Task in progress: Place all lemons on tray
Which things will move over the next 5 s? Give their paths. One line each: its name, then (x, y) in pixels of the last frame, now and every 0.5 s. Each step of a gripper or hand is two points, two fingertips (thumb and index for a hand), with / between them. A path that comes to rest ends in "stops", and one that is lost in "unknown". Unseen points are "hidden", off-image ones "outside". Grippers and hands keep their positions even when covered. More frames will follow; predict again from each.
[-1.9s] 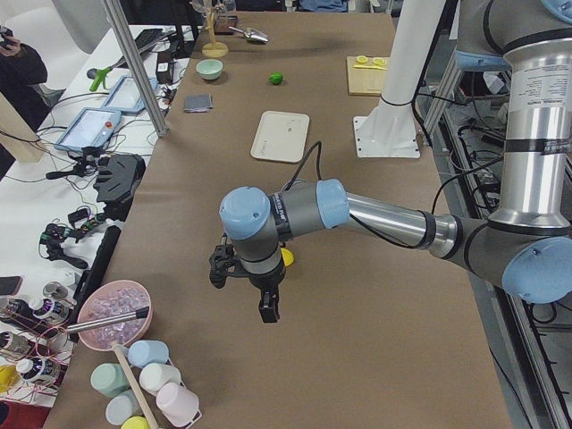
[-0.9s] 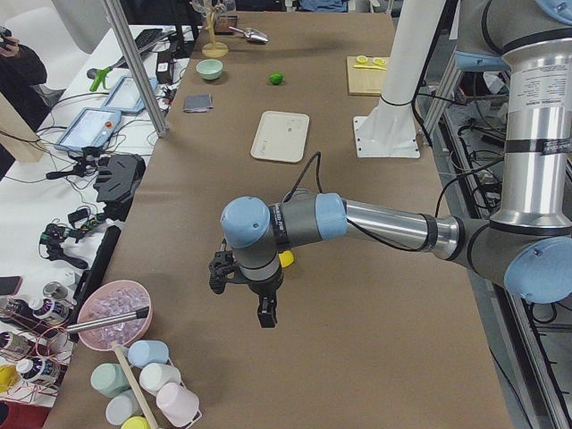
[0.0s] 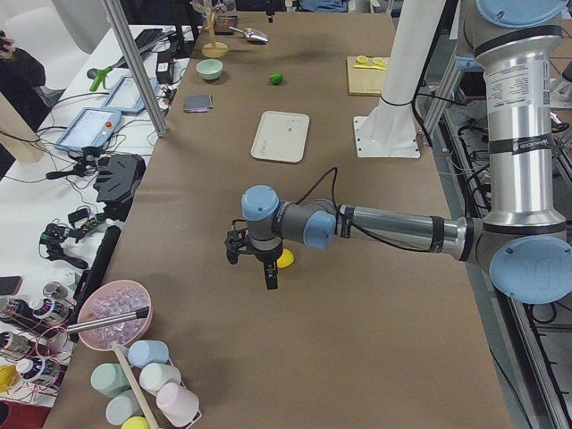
yellow lemon: (281, 257) (281, 257) (281, 257) (280, 255) (281, 248) (271, 232) (250, 200) (237, 167) (235, 140) (246, 122) (249, 120)
green lime: (276, 79) (276, 79) (276, 79) (276, 79) (276, 79) (276, 78) (275, 76) hidden hidden (277, 104) (276, 117)
right gripper: (272, 289)/(273, 284) (274, 276)/(275, 268) (276, 269)/(277, 259) (278, 268)/(279, 257) (280, 260)/(281, 249) (270, 243)/(271, 232) (247, 210)/(249, 201) (235, 177)/(237, 168) (233, 149)/(236, 140) (246, 130)/(248, 122) (249, 128)/(250, 120)
left gripper: (270, 22)/(271, 21) (267, 39)/(269, 37) (266, 54)/(267, 51) (268, 66)/(268, 63) (272, 77)/(273, 73) (274, 82)/(275, 78) (270, 79)/(271, 75) (263, 75)/(264, 72) (264, 83)/(265, 80) (274, 106)/(275, 102) (272, 106)/(272, 102)

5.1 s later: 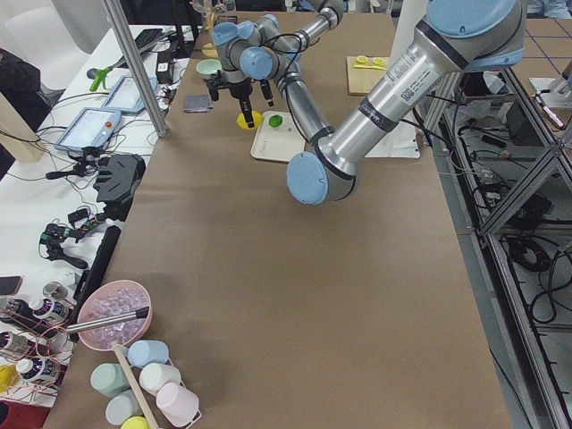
yellow lemon: (249, 120) (261, 116) (275, 122) (281, 130) (283, 134) (284, 139) stops
green lime: (275, 121) (273, 131) (265, 140) (262, 143) (265, 142) (268, 141) stops
right gripper: (250, 128)/(251, 120) (263, 124)/(264, 116) (278, 129)/(277, 122) (283, 135)/(282, 128) (281, 137)/(281, 131) (278, 142)/(279, 137) (270, 162)/(270, 158) (264, 196)/(265, 191) (262, 242)/(263, 237) (259, 288)/(261, 284) (259, 301)/(261, 297)
left gripper: (271, 106)/(272, 102) (261, 84)/(262, 80) (256, 74)/(257, 71) (253, 70)/(254, 67) (250, 64)/(252, 61) (248, 58)/(249, 55) (248, 48)/(249, 45) (248, 43)/(249, 40) outside outside outside
operator's hand: outside (1, 51)/(0, 58) (1, 50)/(0, 58) (1, 49)/(0, 57) (1, 48)/(1, 55) (2, 46)/(1, 53) (3, 39)/(1, 49) (4, 35)/(1, 46) stops

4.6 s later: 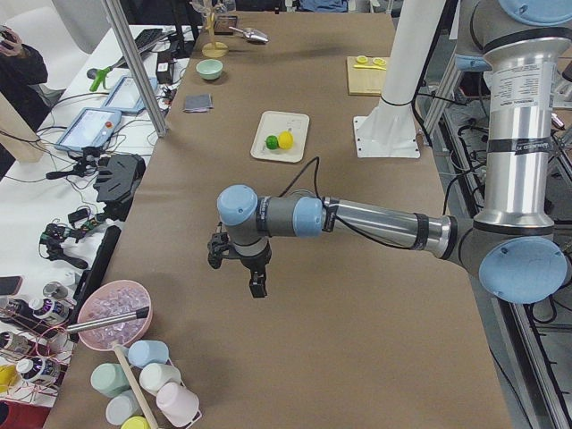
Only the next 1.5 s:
right gripper: (258, 298)/(260, 293) (260, 302)/(261, 298) (261, 307)/(262, 302) (262, 312)/(264, 307)

